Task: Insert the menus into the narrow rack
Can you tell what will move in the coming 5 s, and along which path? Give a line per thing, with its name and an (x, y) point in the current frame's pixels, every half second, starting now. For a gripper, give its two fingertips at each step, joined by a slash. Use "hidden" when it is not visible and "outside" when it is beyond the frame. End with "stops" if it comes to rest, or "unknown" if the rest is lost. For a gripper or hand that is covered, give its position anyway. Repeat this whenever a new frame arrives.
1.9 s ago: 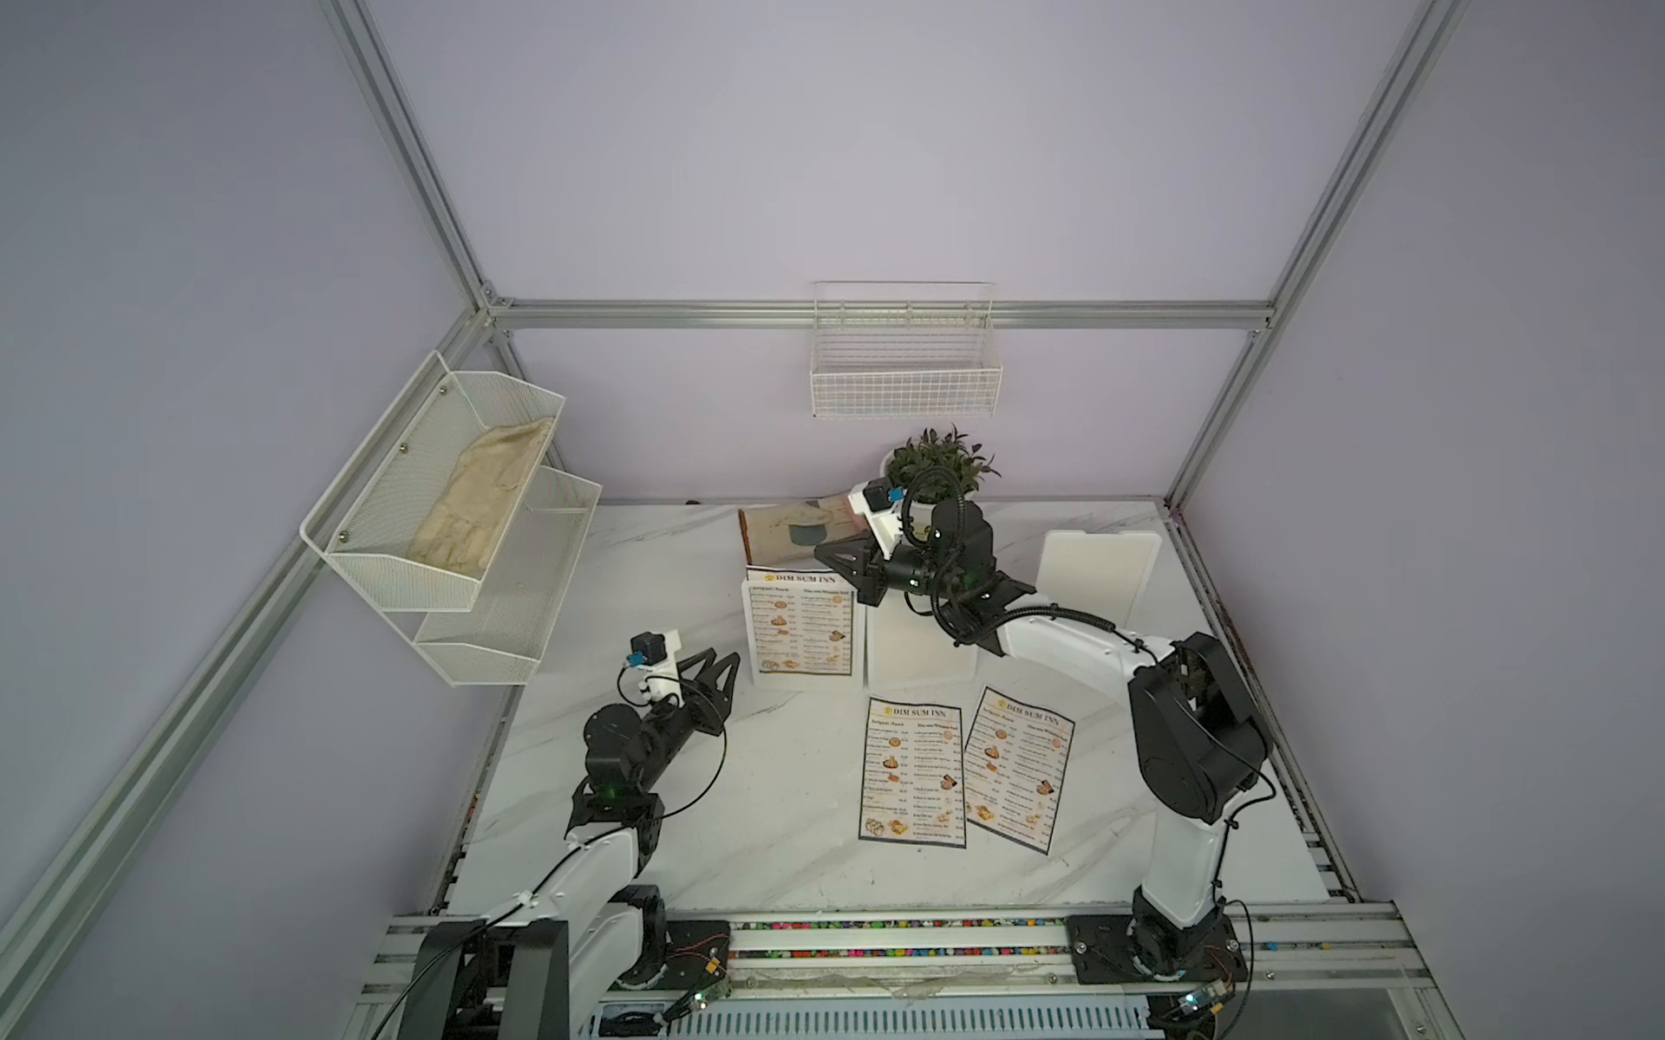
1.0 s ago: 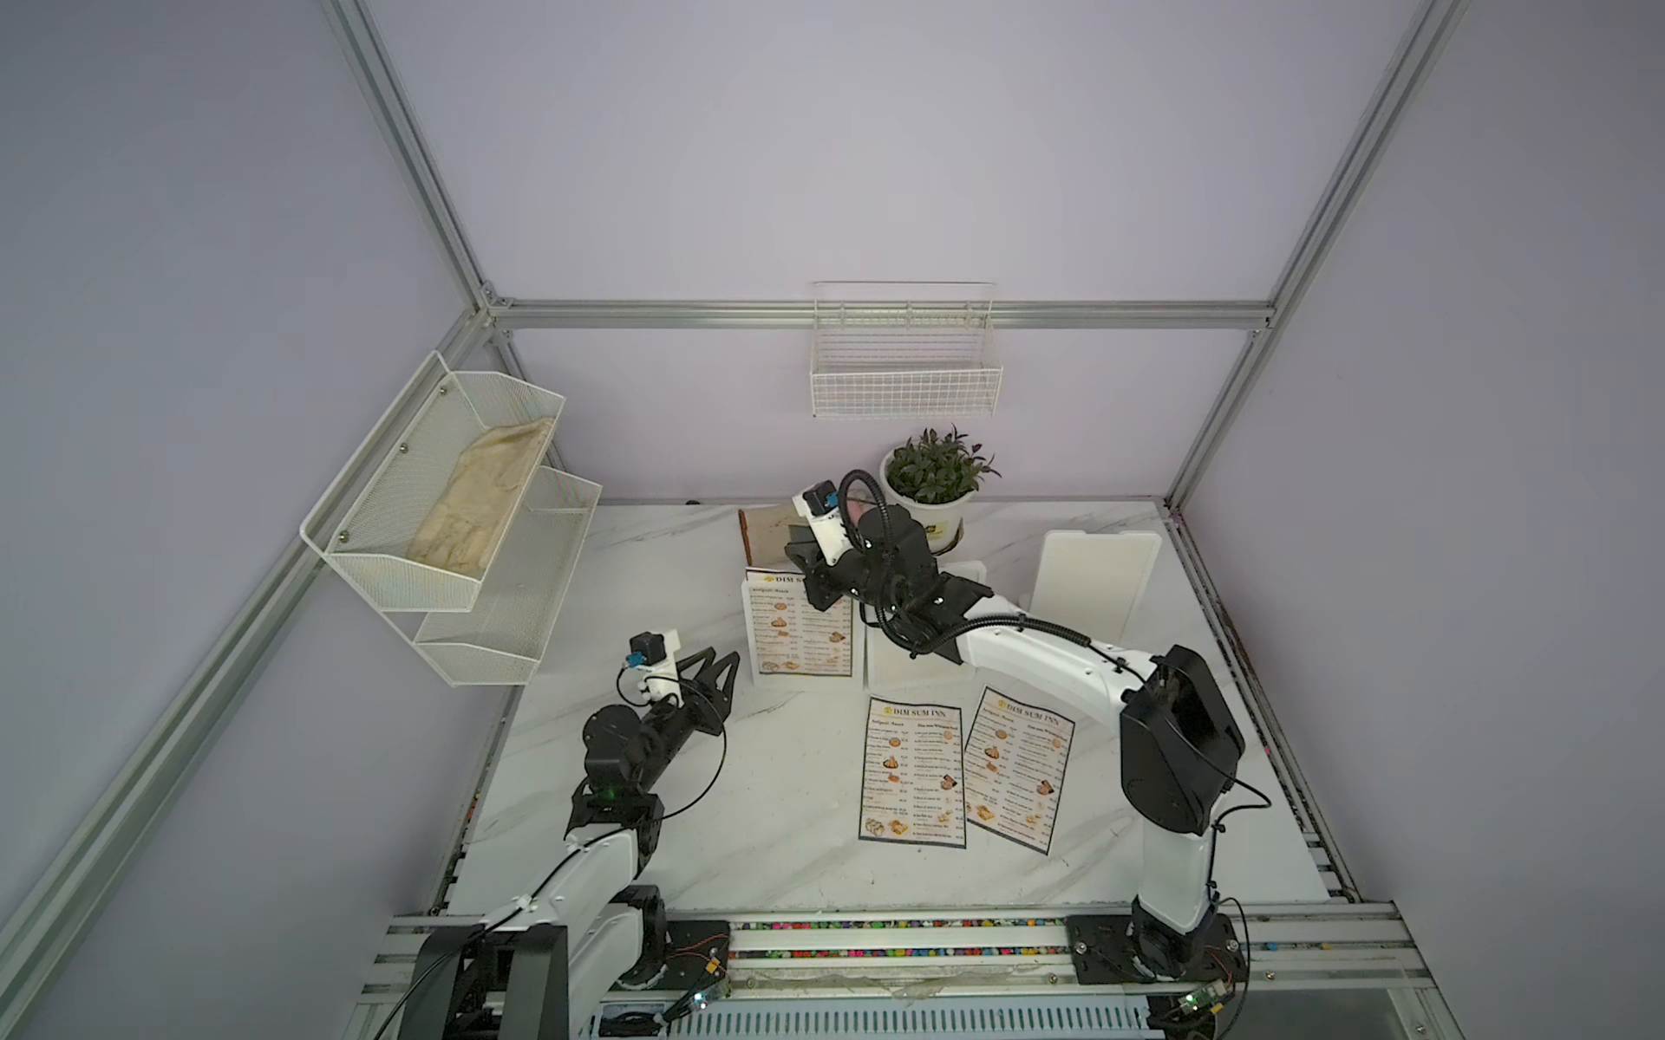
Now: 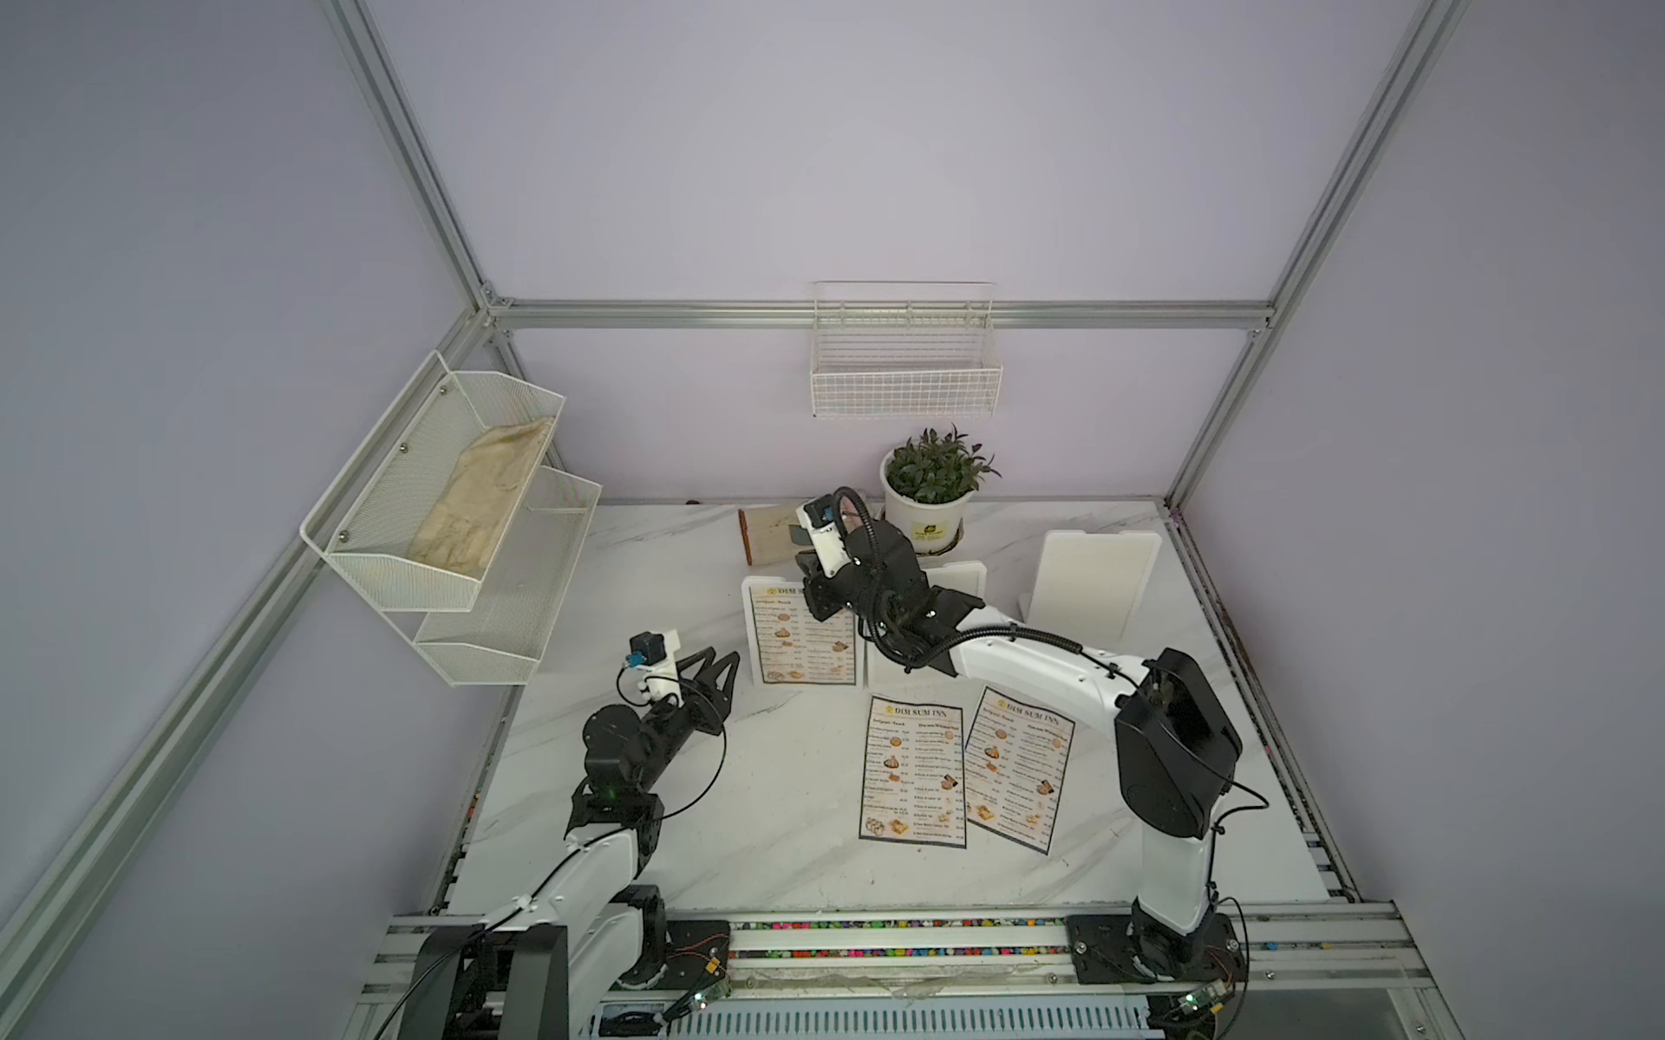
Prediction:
dim sum menu: (804, 632) (804, 632) (804, 632) (788, 630) (748, 617) (710, 590) stops
white narrow rack: (804, 632) (804, 632) (804, 632) (788, 630) (748, 615) (710, 588) stops
robot's left gripper: (714, 651)/(737, 656) (703, 645)/(736, 651) (713, 656)/(743, 658) (728, 654)/(752, 653) (687, 628)/(711, 618) (665, 614)/(686, 600) (666, 611)/(686, 597) (621, 626)/(665, 593) (662, 687)/(692, 656) (747, 727)/(783, 708) (801, 756)/(842, 747)
robot's right gripper: (798, 558)/(801, 556) (818, 560)/(837, 550) (848, 634)/(876, 621) (822, 641)/(849, 629) (775, 648)/(800, 637) (742, 627)/(768, 617) (740, 620)/(767, 612) (767, 676)/(809, 654) (877, 682)/(935, 679) (919, 716)/(978, 717) (940, 715)/(992, 722)

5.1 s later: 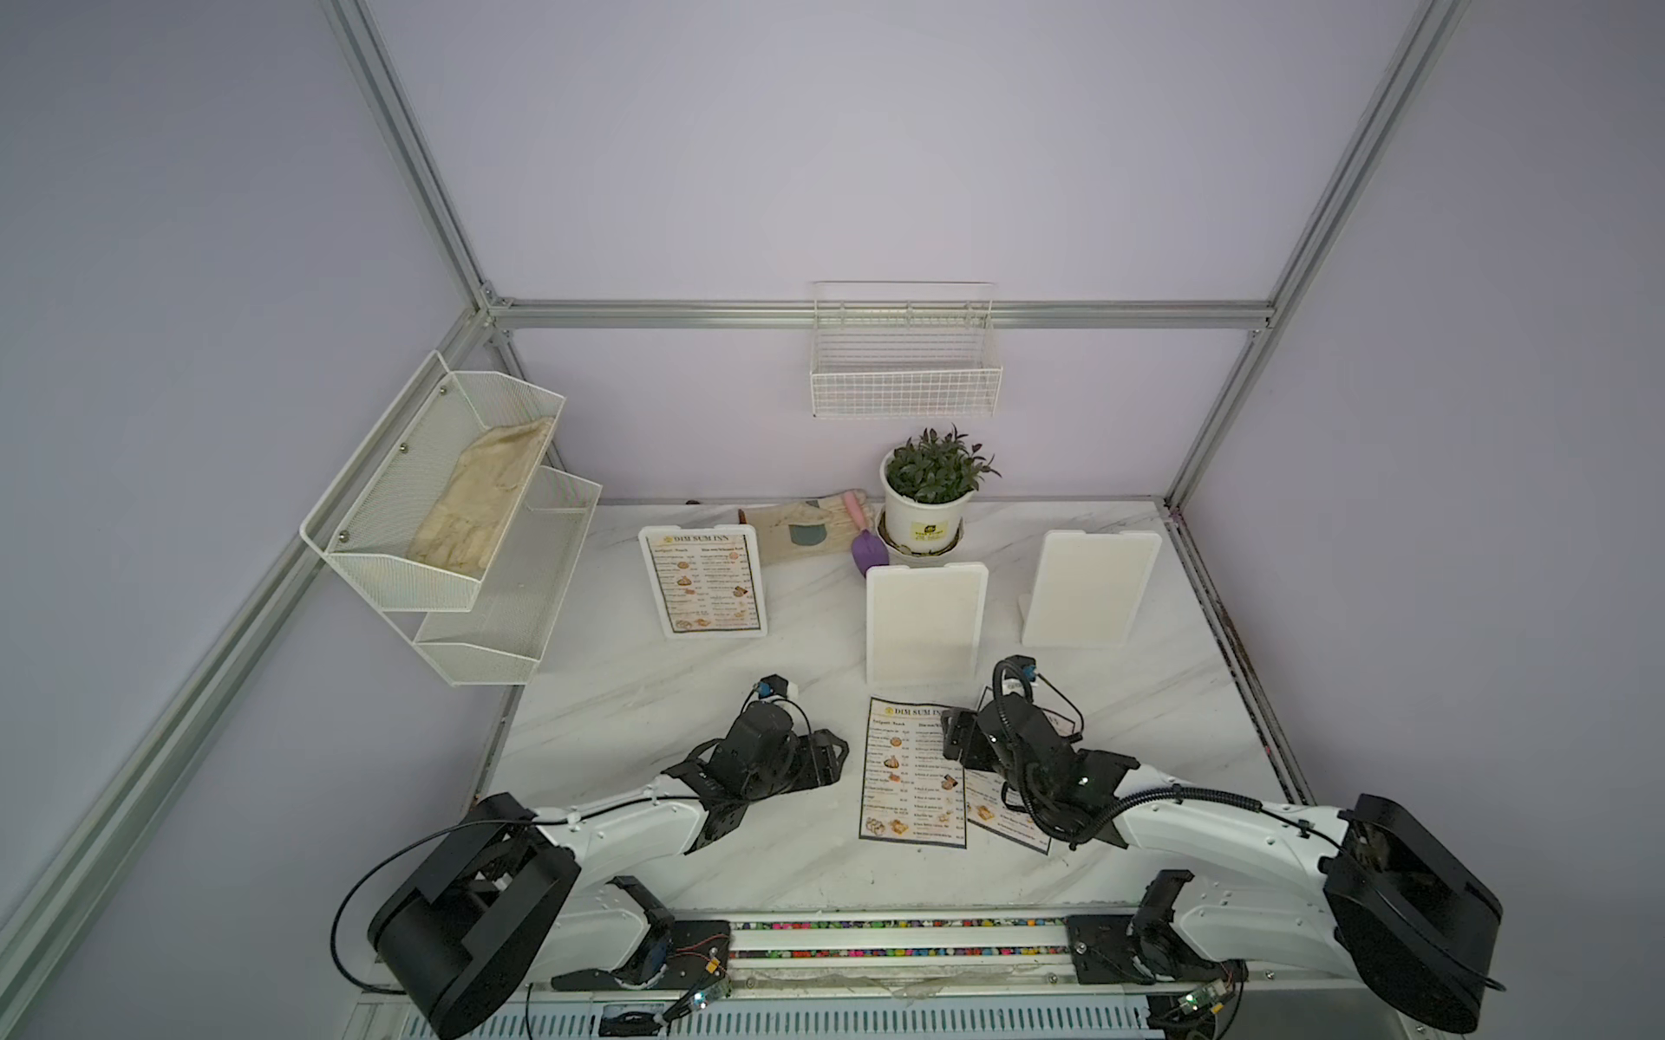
dim sum menu: (913, 772) (912, 772) (911, 770) (913, 759) (910, 753) (891, 715) (878, 723) stops
robot's left gripper: (806, 756)/(846, 748) (844, 736)/(878, 731) (860, 728)/(886, 723) (867, 724)/(888, 720) (840, 729)/(875, 725) (840, 710)/(876, 713) (807, 691)/(846, 697) (828, 711)/(857, 722) (843, 717)/(851, 721) (832, 713)/(856, 727) (821, 695)/(850, 712)
robot's right gripper: (946, 715)/(997, 723) (939, 730)/(981, 734) (918, 725)/(954, 728) (907, 722)/(927, 723) (909, 711)/(922, 711) (903, 689)/(913, 688) (896, 697)/(902, 695) (879, 700)/(883, 697) stops

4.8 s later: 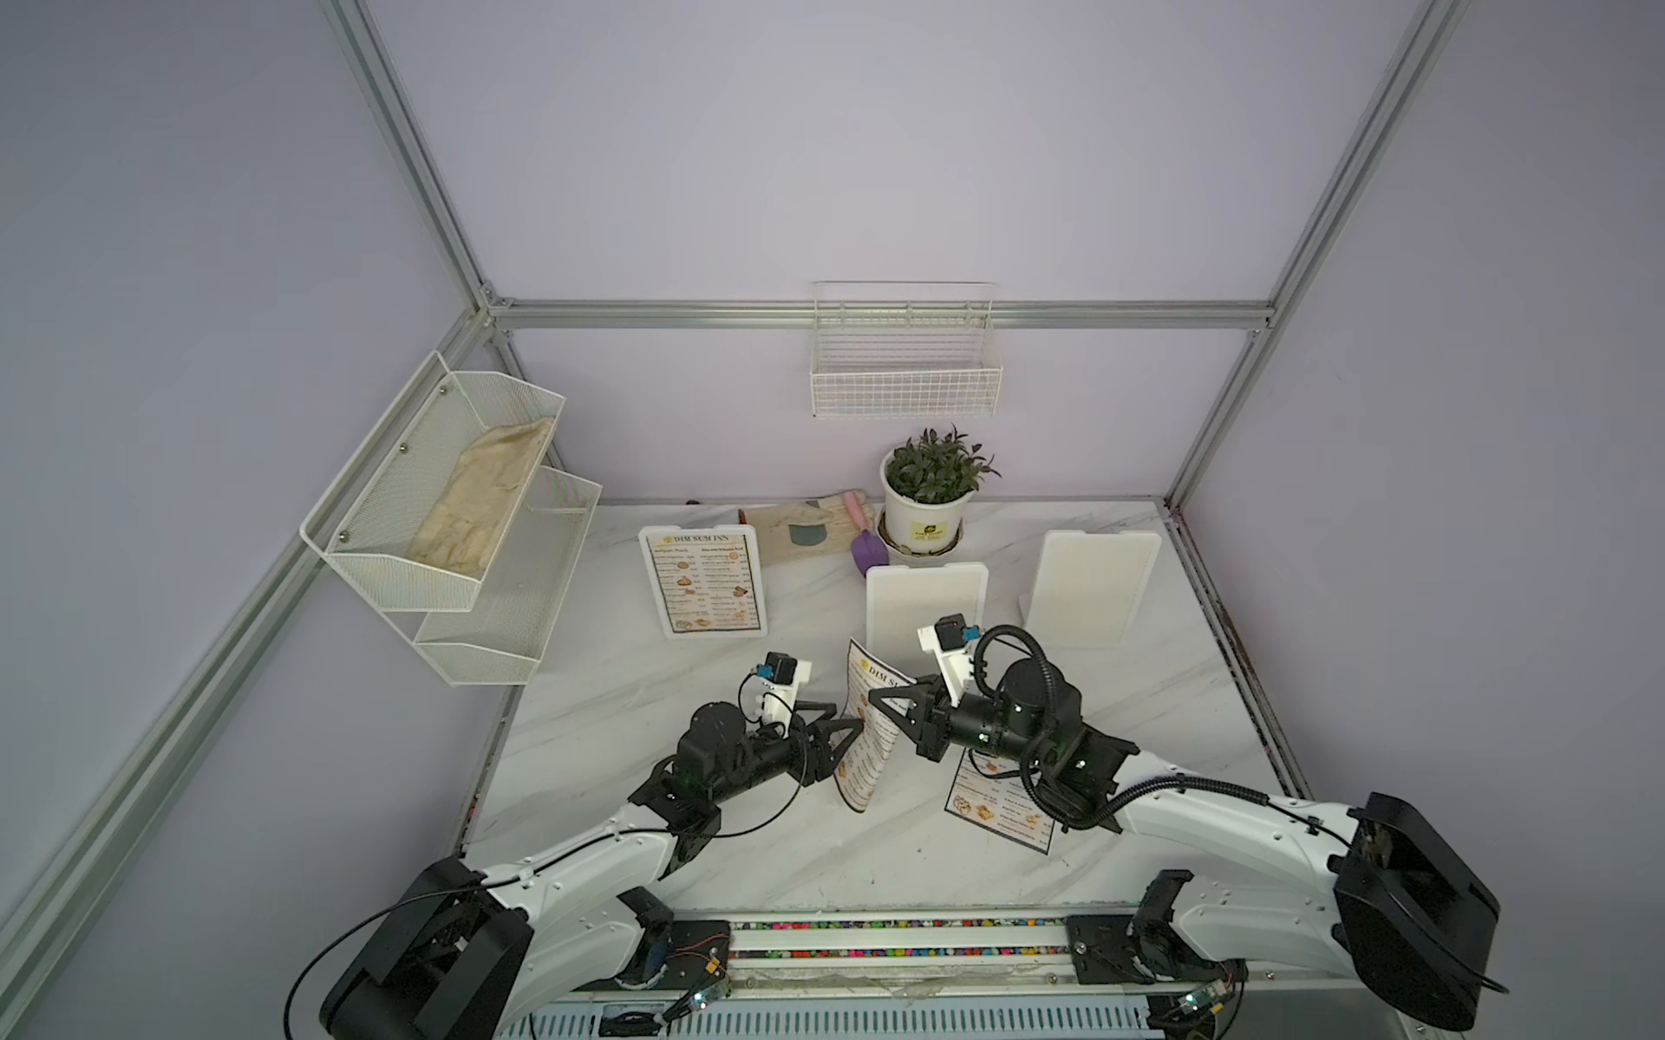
dim sum menu: (874, 723) (858, 725) (854, 716) (849, 706) (850, 694) (851, 687) (854, 690) (858, 693) (862, 691) stops
robot's left gripper: (835, 708)/(861, 724) (823, 686)/(851, 712) (839, 706)/(845, 714) (838, 706)/(839, 707) (838, 691)/(839, 693) (838, 689)/(840, 691) (845, 697)/(845, 699) (843, 700)/(843, 703) (842, 700)/(842, 702) stops
robot's right gripper: (870, 697)/(872, 694) (873, 692)/(875, 690) (868, 681)/(870, 679) (873, 678)/(900, 660) (931, 692)/(980, 664) (927, 739)/(965, 690) (911, 768)/(936, 705) (888, 771)/(901, 699) (869, 749)/(876, 677) (886, 726)/(890, 673) (881, 678)/(882, 675)

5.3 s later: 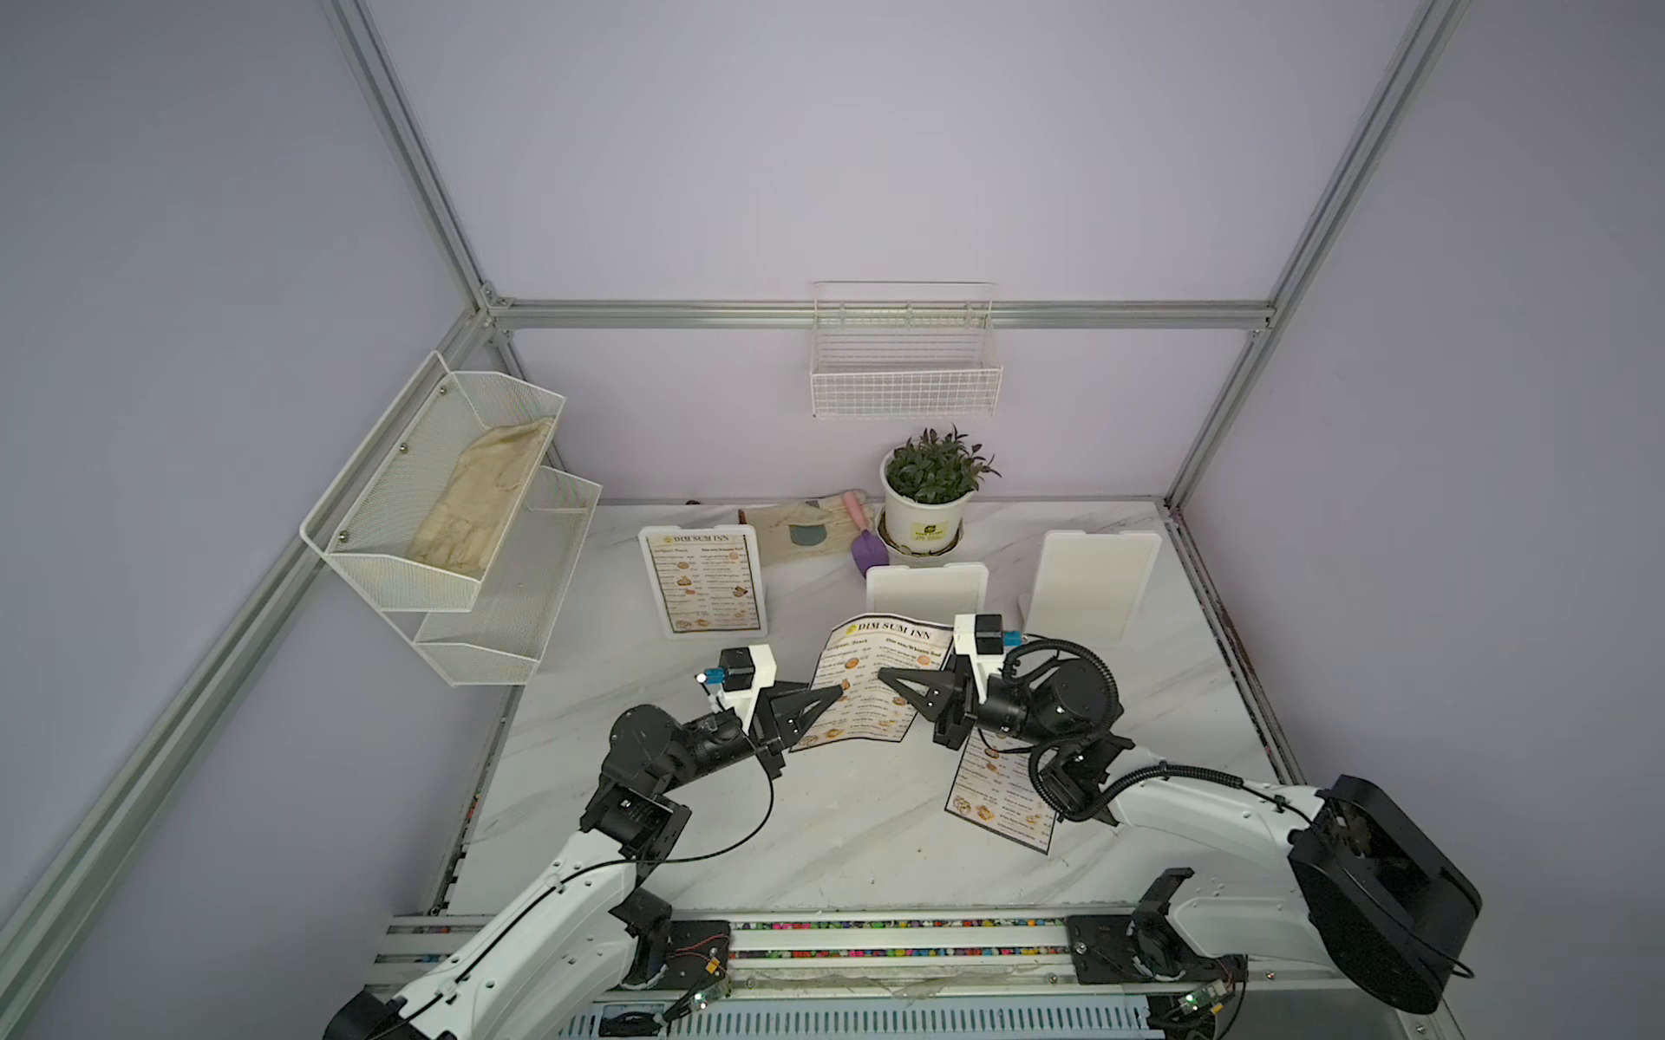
dim sum menu: (874, 681) (892, 624) (911, 598) (911, 552) (912, 512) (917, 499) (918, 493) (918, 489) (920, 484) (927, 473) (930, 474)
robot's left gripper: (838, 686)/(840, 689) (840, 669)/(852, 692) (855, 629)/(856, 631) (861, 553)/(866, 559) (863, 518)/(870, 526) (864, 507)/(870, 514) (863, 496)/(870, 502) stops
robot's right gripper: (883, 669)/(884, 667) (904, 619)/(905, 618) (921, 592)/(921, 590) (919, 532)/(920, 530) (919, 507)/(920, 506) (924, 498)/(924, 497) (922, 490)/(922, 489) (922, 486)/(922, 485) (929, 480)/(929, 479) stops

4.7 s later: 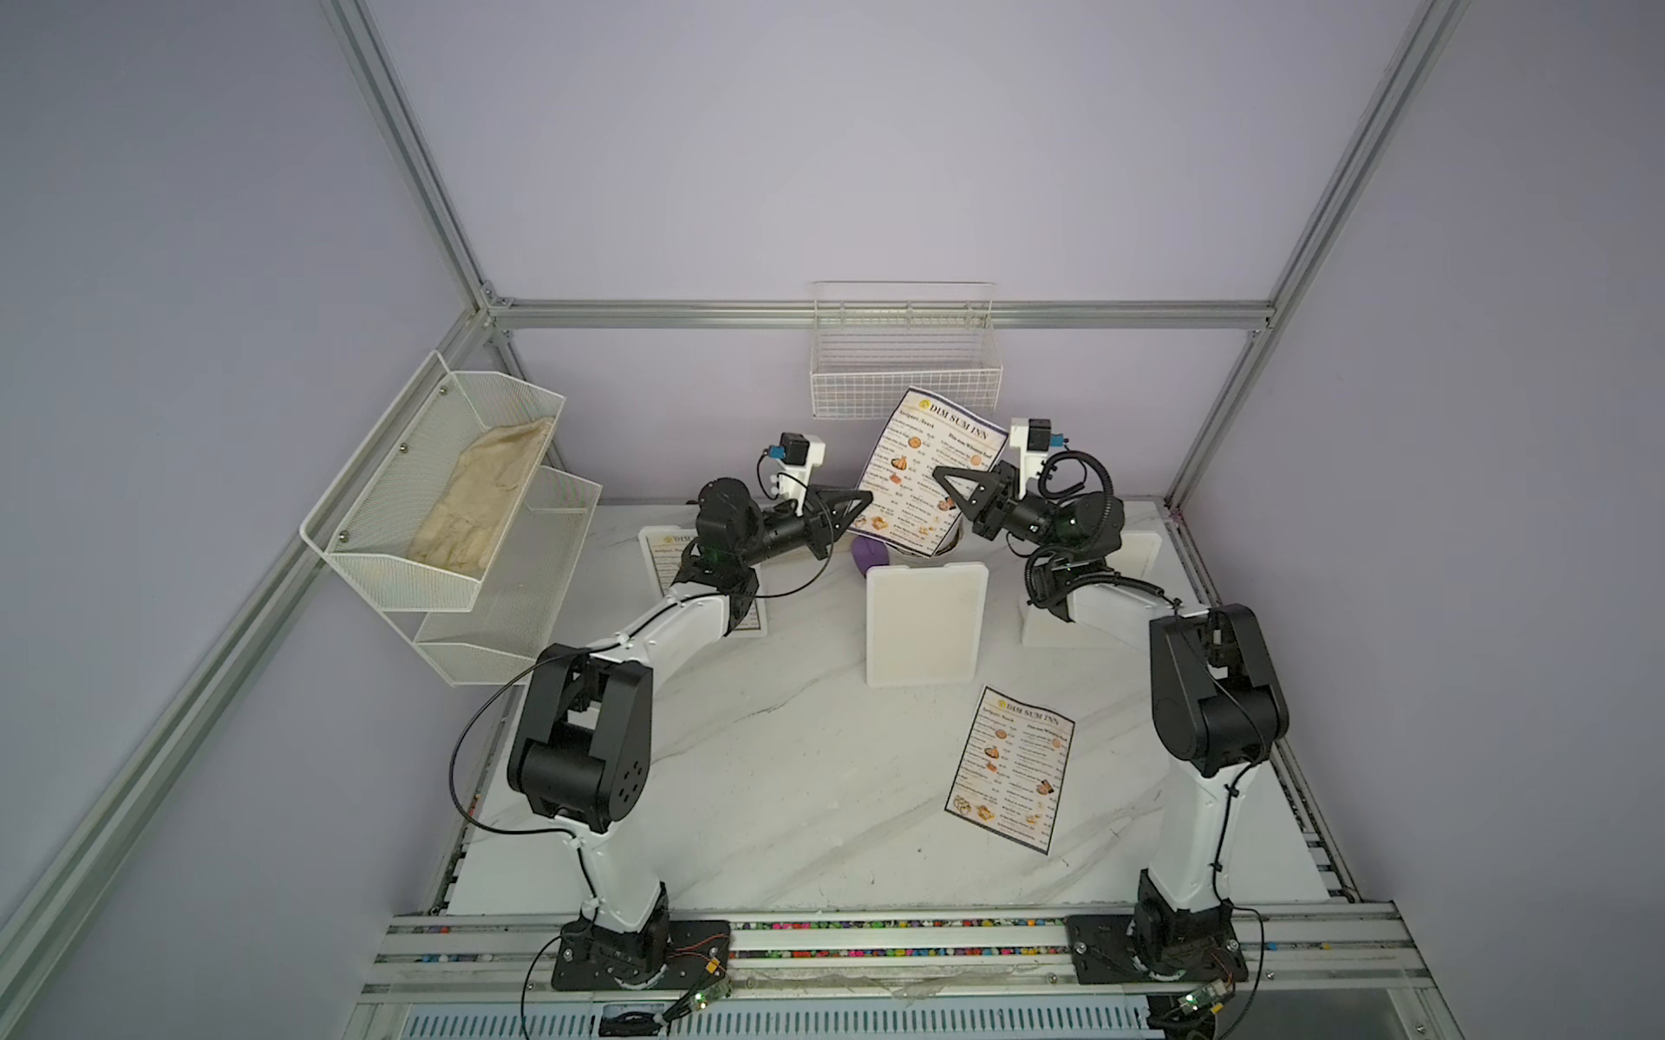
white narrow rack: (924, 624) (924, 624) (924, 624) (924, 624) (924, 624) (924, 624) (924, 624) (925, 623) (924, 638) (912, 682) (906, 686)
robot's left gripper: (870, 493)/(872, 495) (871, 494)/(872, 495) (871, 494)/(872, 495) (871, 494)/(872, 495) (872, 495)/(873, 496) (861, 496)/(876, 508) (862, 557)/(876, 572) (882, 585)/(889, 593) (884, 609)/(886, 612) (869, 650)/(870, 654) (859, 653)/(861, 659)

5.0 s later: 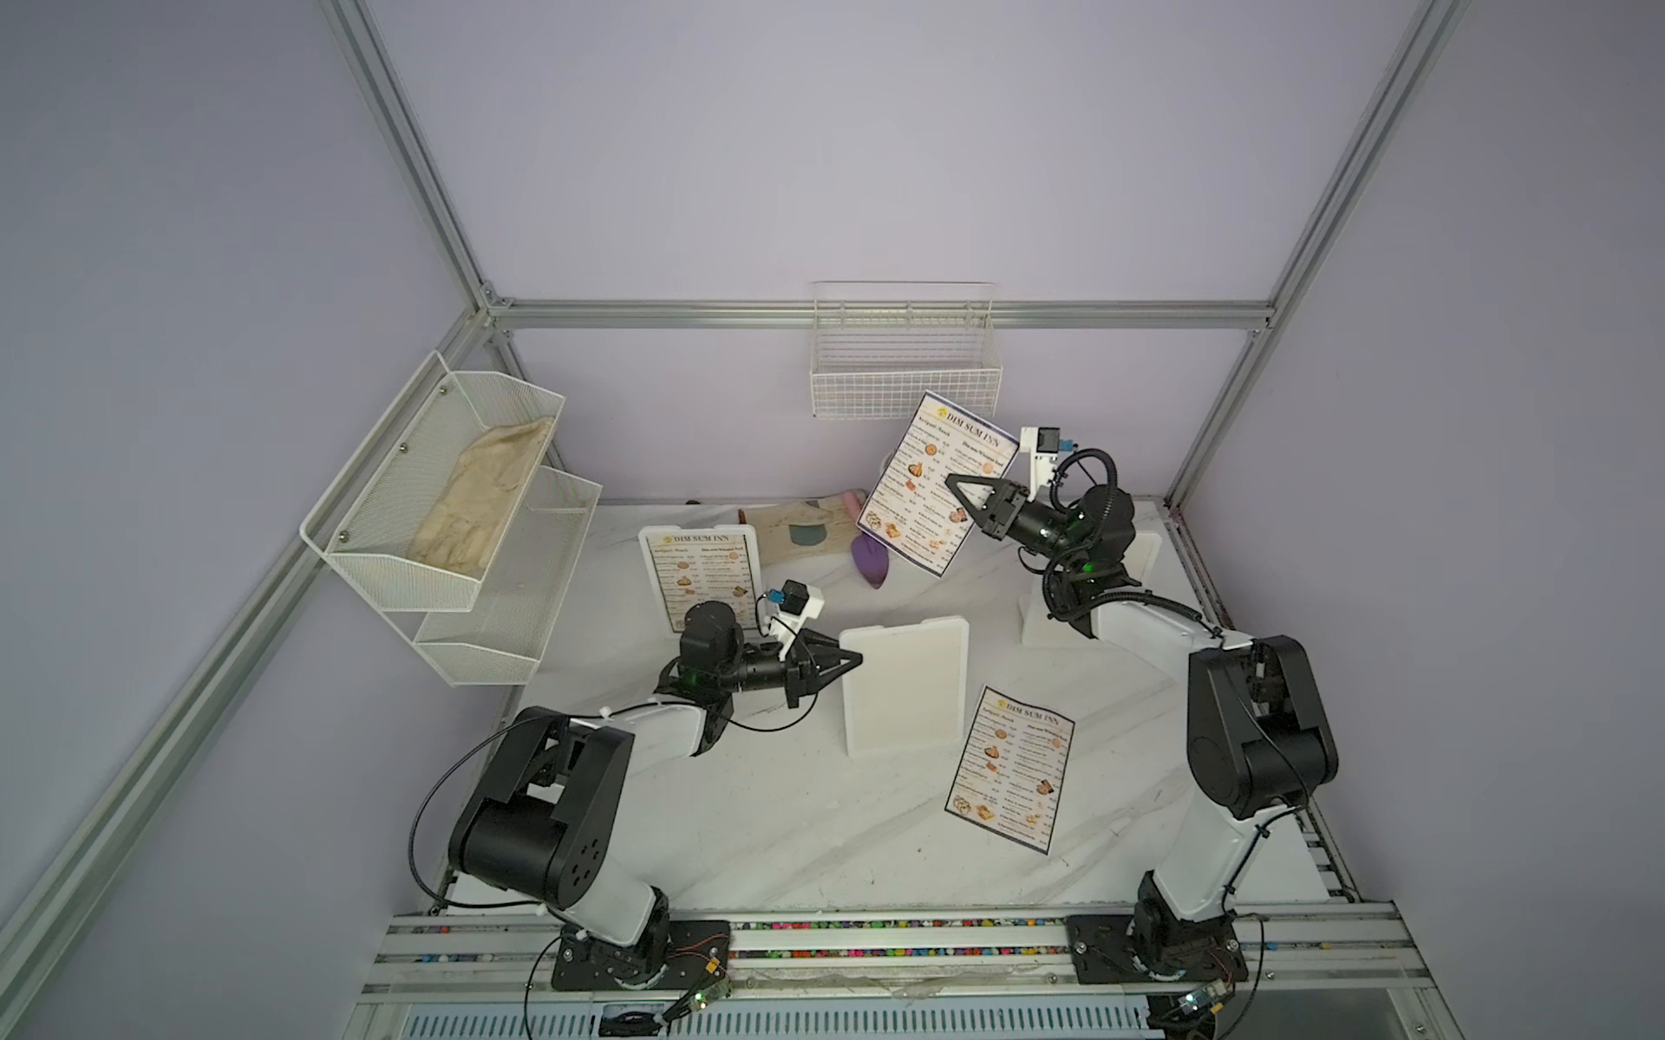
dim sum menu: (939, 484) (939, 484) (934, 491) (920, 506) (909, 512) (909, 511) (911, 510) (901, 516) stops
robot's left gripper: (858, 652)/(861, 659) (838, 638)/(849, 651) (835, 592)/(848, 610) (840, 565)/(848, 580) (843, 561)/(846, 566) (842, 559)/(845, 564) stops
robot's right gripper: (949, 478)/(950, 478) (949, 482)/(949, 482) (941, 489)/(941, 489) (933, 506)/(933, 505) (918, 514)/(918, 513) (920, 509)/(920, 509) (920, 507)/(921, 506) (913, 511)/(913, 510) (908, 535)/(909, 535) stops

